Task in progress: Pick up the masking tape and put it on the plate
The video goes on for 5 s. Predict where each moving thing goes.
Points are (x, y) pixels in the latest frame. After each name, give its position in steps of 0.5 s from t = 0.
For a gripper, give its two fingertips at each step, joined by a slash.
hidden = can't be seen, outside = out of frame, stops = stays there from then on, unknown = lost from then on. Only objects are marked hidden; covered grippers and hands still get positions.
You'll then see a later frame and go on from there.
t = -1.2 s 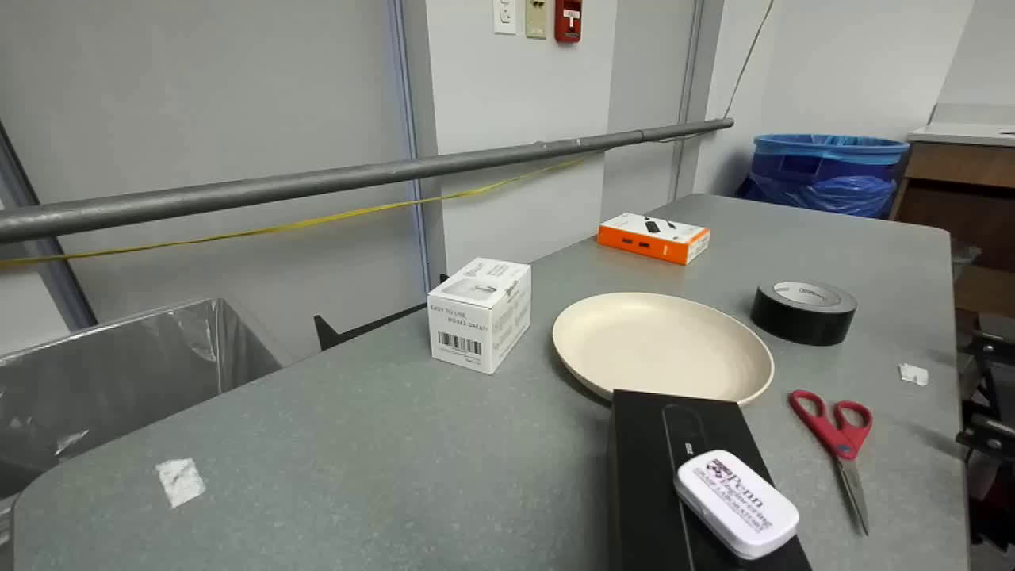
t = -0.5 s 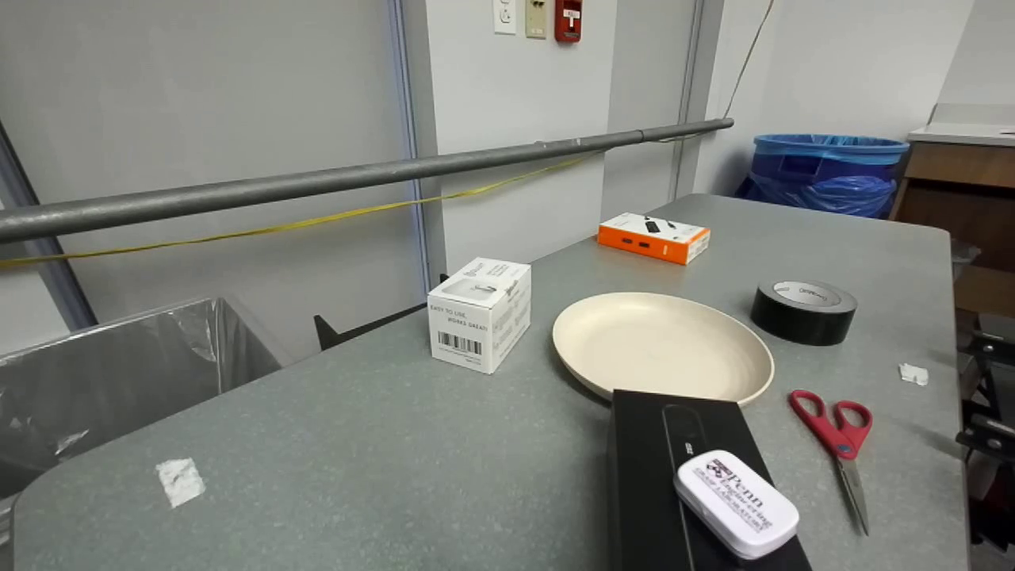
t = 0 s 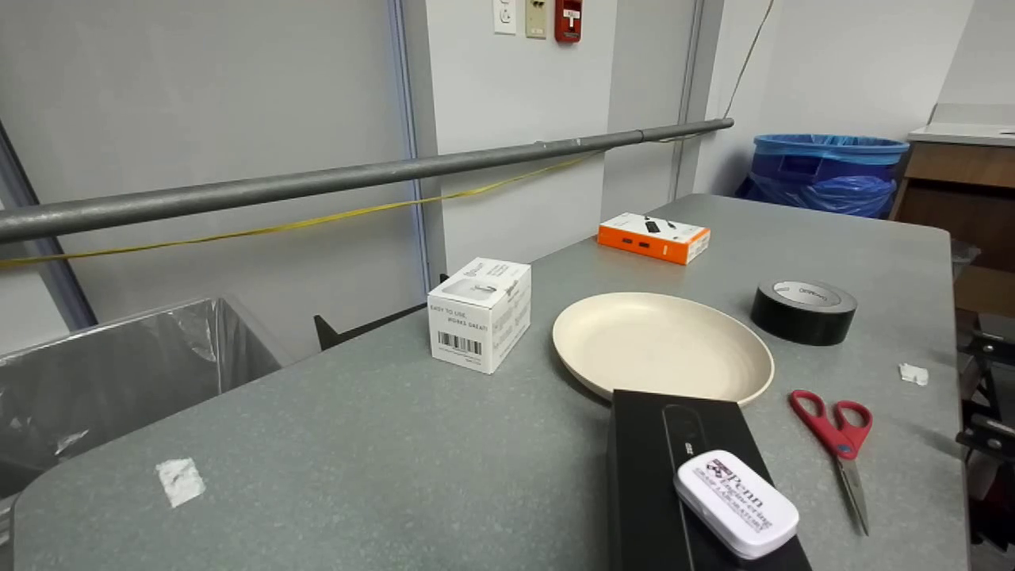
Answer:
gripper: outside outside outside outside outside (922, 71)/(922, 49) (873, 162)/(857, 160) (871, 174)/(855, 173) (852, 227)/(831, 234) (808, 285)/(780, 300) (797, 309)/(771, 322)

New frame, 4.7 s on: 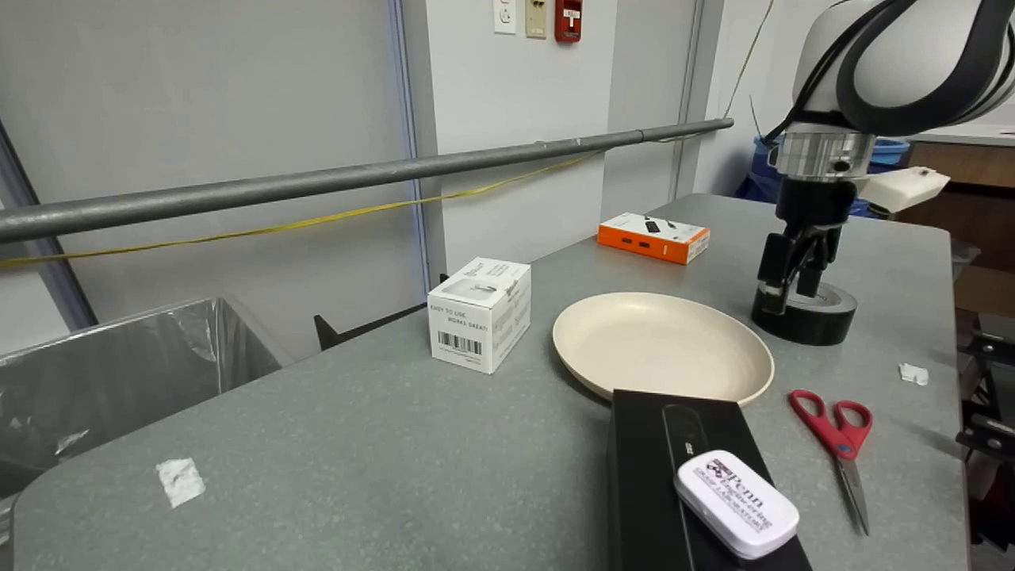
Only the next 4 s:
black tape roll: (802, 312) (795, 305) (788, 298) (773, 286) (761, 283) (734, 294) (680, 310) (648, 329) (642, 336)
gripper: (804, 294)/(774, 311) (790, 311)/(770, 321) (777, 306)/(768, 311) (764, 282)/(757, 287) (747, 288)/(742, 294) (731, 292)/(726, 297) (666, 304)/(660, 310) (632, 335)/(622, 346) (620, 310)/(594, 334)

